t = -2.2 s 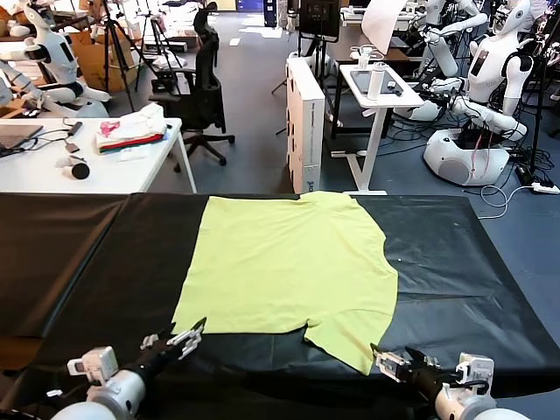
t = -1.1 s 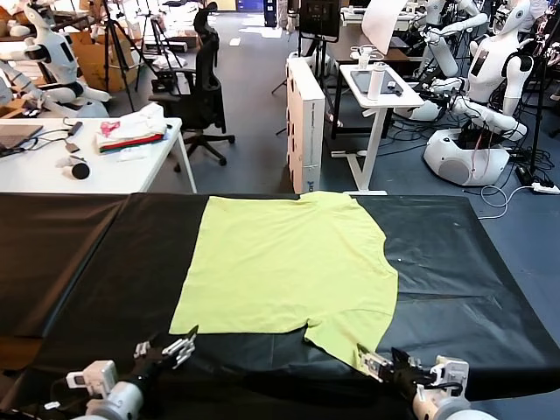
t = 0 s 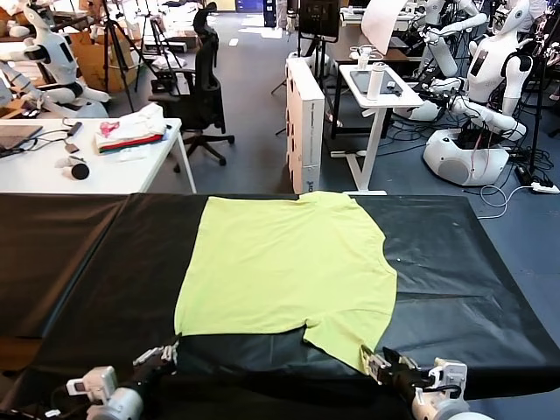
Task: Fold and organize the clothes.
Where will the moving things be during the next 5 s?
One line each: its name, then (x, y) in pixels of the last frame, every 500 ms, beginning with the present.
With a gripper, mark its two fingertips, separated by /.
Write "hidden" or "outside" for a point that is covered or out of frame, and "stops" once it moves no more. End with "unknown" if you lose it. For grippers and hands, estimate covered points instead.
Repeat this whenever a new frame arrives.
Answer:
yellow-green T-shirt: (291, 270) (291, 273) (290, 278) (289, 281) (289, 281) (290, 276) (290, 270) stops
robot's left gripper: (182, 335)/(187, 335) (183, 339)/(186, 338) (168, 349)/(171, 349) (160, 343)/(163, 343) (169, 308)/(172, 307) (183, 283)/(186, 283) (190, 276)/(193, 276) (191, 271)/(194, 271) (170, 276)/(201, 274) (173, 299)/(204, 297) (184, 303)/(196, 302)
robot's right gripper: (370, 350)/(365, 349) (381, 347)/(377, 346) (390, 380)/(386, 380) (385, 334)/(381, 334) (388, 300)/(384, 300) (384, 273)/(381, 273) (375, 272)/(372, 272) (385, 270)/(366, 269) (405, 284)/(371, 287) (404, 313)/(370, 319) (388, 317)/(385, 318)

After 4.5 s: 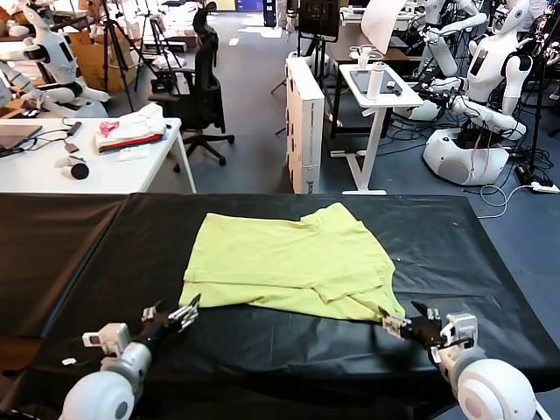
yellow-green T-shirt: (291, 268) (291, 268) (289, 270) (286, 280) (283, 291) stops
robot's left gripper: (173, 299)/(204, 297) (184, 303)/(196, 302) (181, 305)/(184, 304) (168, 324)/(171, 324) (165, 341)/(169, 341) (143, 340)/(179, 339) (141, 295)/(174, 287) (169, 262)/(197, 254) (179, 241)/(205, 235) (182, 231)/(209, 226) (191, 235)/(205, 232)
robot's right gripper: (404, 313)/(370, 319) (388, 317)/(385, 318) (400, 321)/(396, 322) (404, 333)/(401, 334) (402, 335)/(384, 339) (413, 311)/(378, 318) (399, 247)/(367, 249) (379, 228)/(350, 230) (368, 222)/(339, 224) (364, 226)/(336, 228) (357, 228)/(337, 230)

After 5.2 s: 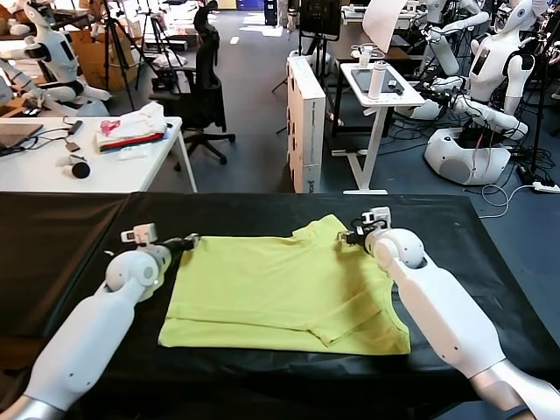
yellow-green T-shirt: (283, 293) (283, 293) (283, 292) (284, 300) (286, 309) (287, 315) stops
robot's left gripper: (195, 236)/(203, 235) (199, 237)/(202, 236) (187, 233)/(189, 232) (184, 249)/(187, 249) (192, 266)/(194, 266) (178, 290)/(181, 290) (176, 306)/(179, 306) (171, 314)/(181, 312) (150, 311)/(182, 305) (166, 287)/(196, 281) (168, 282)/(197, 276)
robot's right gripper: (352, 230)/(342, 230) (349, 228)/(346, 229) (358, 227)/(356, 227) (370, 244)/(367, 245) (376, 276)/(373, 277) (376, 303)/(373, 304) (377, 311)/(374, 312) (378, 309)/(357, 315) (395, 282)/(362, 287) (405, 274)/(373, 274) (402, 280)/(370, 279)

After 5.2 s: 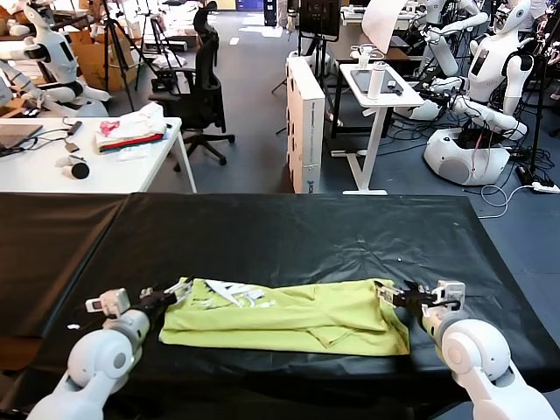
yellow-green T-shirt: (285, 317) (286, 317) (287, 311) (288, 307) (288, 307) (288, 306) (288, 306) (288, 306) (288, 306) (288, 305) (283, 305)
robot's left gripper: (169, 281)/(198, 276) (179, 283)/(193, 281) (183, 280)/(186, 280) (177, 274)/(183, 273) (153, 281)/(183, 274) (170, 296)/(190, 291) (159, 304)/(179, 300) (167, 307)/(188, 303) (175, 309)/(195, 305) (184, 306)/(203, 302) (188, 306)/(204, 302)
robot's right gripper: (399, 281)/(372, 281) (389, 282)/(375, 281) (390, 275)/(387, 275) (393, 266)/(372, 265) (401, 237)/(369, 245) (416, 263)/(383, 283) (423, 275)/(390, 294) (422, 276)/(389, 296) (420, 278)/(386, 297) (417, 280)/(384, 299) (415, 280)/(381, 300)

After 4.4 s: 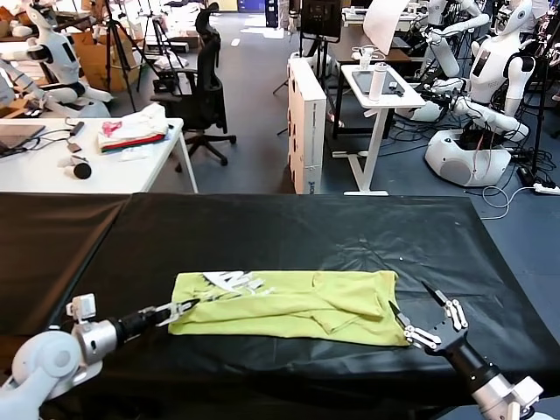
yellow-green T-shirt: (289, 305) (284, 305) (279, 305) (244, 303) (206, 302) (235, 304) (251, 303) (252, 304) stops
robot's left gripper: (183, 307)/(202, 303) (186, 306)/(204, 302) (193, 302)/(195, 301) (150, 294)/(154, 294) (110, 289)/(115, 288) (200, 304)/(203, 304) (262, 290)/(265, 289) (280, 292)/(283, 292) (290, 300)/(293, 299) (290, 308)/(308, 306) (282, 301)/(306, 300)
robot's right gripper: (418, 280)/(384, 299) (415, 280)/(381, 300) (413, 278)/(379, 298) (411, 270)/(376, 285) (416, 265)/(380, 279) (432, 277)/(395, 288) (446, 285)/(407, 293) (445, 285)/(406, 292) (447, 286)/(408, 293) (446, 287)/(407, 294) (425, 285)/(387, 295)

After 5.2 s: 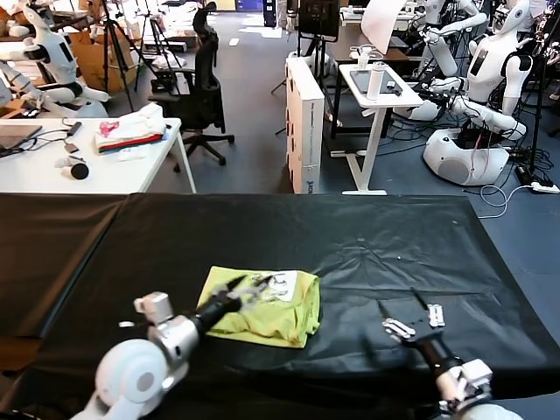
robot's left gripper: (251, 278)/(276, 280) (192, 260)/(222, 262) (183, 271)/(212, 270) (178, 274)/(207, 273) (178, 275)/(208, 275) (179, 279)/(209, 278) (180, 281)/(209, 281) (179, 282)/(209, 281) (182, 278)/(211, 279) (187, 281)/(214, 282) (189, 286)/(216, 283)
robot's right gripper: (393, 288)/(360, 299) (330, 282)/(299, 300) (339, 275)/(308, 288) (350, 276)/(319, 292) (318, 314)/(293, 347) (303, 329)/(284, 357) (297, 335)/(291, 343) (304, 337)/(302, 340) (327, 312)/(301, 340) (390, 289)/(355, 304) (401, 278)/(364, 292)

